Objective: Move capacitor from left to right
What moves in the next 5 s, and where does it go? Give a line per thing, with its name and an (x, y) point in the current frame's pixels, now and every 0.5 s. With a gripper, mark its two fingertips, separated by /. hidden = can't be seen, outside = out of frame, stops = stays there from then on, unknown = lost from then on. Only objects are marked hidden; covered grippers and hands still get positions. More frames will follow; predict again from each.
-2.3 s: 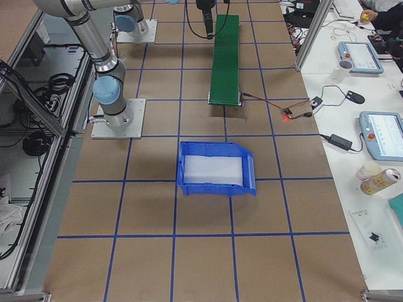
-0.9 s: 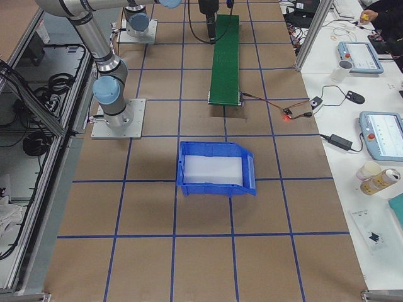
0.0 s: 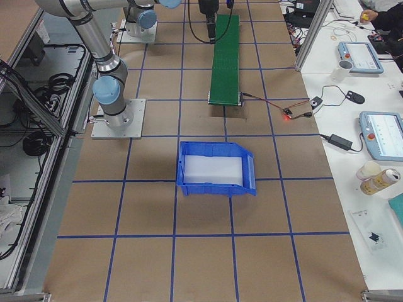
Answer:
robot's left gripper: outside outside outside outside/(209, 3) (205, 1)/(207, 6) (205, 3)/(206, 8) (205, 5)/(205, 7) (202, 3)/(203, 4) outside (225, 6)/(226, 8) (231, 14)/(231, 16)

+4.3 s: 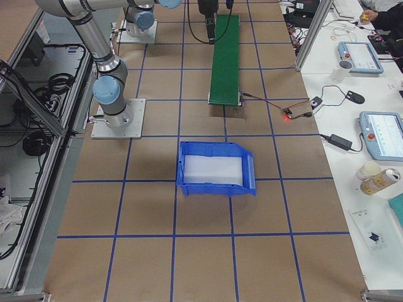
small dark cylindrical capacitor: hidden hidden hidden (233, 15) (230, 20) (230, 25) (230, 29) hidden hidden hidden hidden
robot's left gripper: (222, 1)/(222, 4) (229, 11)/(229, 13) (234, 16)/(234, 18) (232, 20)/(232, 22) (229, 24)/(229, 27) (232, 26)/(232, 29) (233, 25)/(234, 31) (226, 17)/(227, 24) (224, 7)/(225, 14) (224, 1)/(225, 8) outside/(226, 6)
robot's right gripper: (211, 32)/(212, 44) (211, 32)/(212, 44) (211, 32)/(212, 44) (211, 32)/(212, 44) (211, 32)/(212, 44) (211, 32)/(212, 44) (211, 32)/(211, 44) (211, 33)/(212, 45) (215, 41)/(216, 53) (223, 58)/(224, 71) (225, 65)/(227, 78)

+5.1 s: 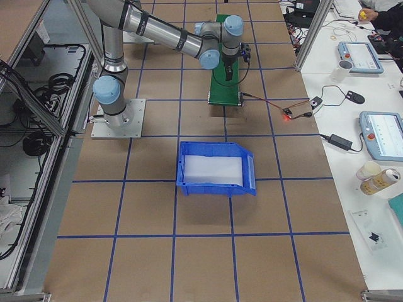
small dark cylindrical capacitor: hidden hidden hidden hidden hidden hidden (231, 74) (232, 78) (234, 88) (232, 120) (225, 146)
robot's right gripper: (225, 67)/(227, 80) (227, 68)/(228, 81) (227, 68)/(228, 81) (226, 69)/(228, 82) (227, 68)/(227, 81) (225, 64)/(224, 77) (226, 67)/(225, 80) (227, 78)/(227, 82) (232, 82)/(233, 86) (230, 114)/(232, 118) (216, 154)/(219, 160)

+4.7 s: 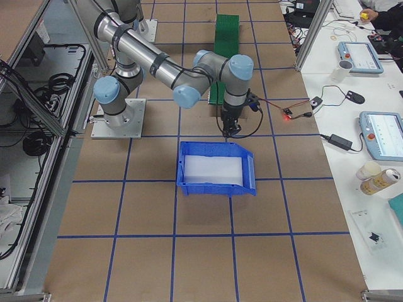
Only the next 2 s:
small dark cylindrical capacitor: (231, 133) (222, 152) (213, 171) (209, 178) (210, 177)
robot's right gripper: (227, 127)/(230, 132) (213, 159)/(216, 165) (213, 136)/(223, 151) (216, 80)/(227, 93) (213, 44)/(220, 55)

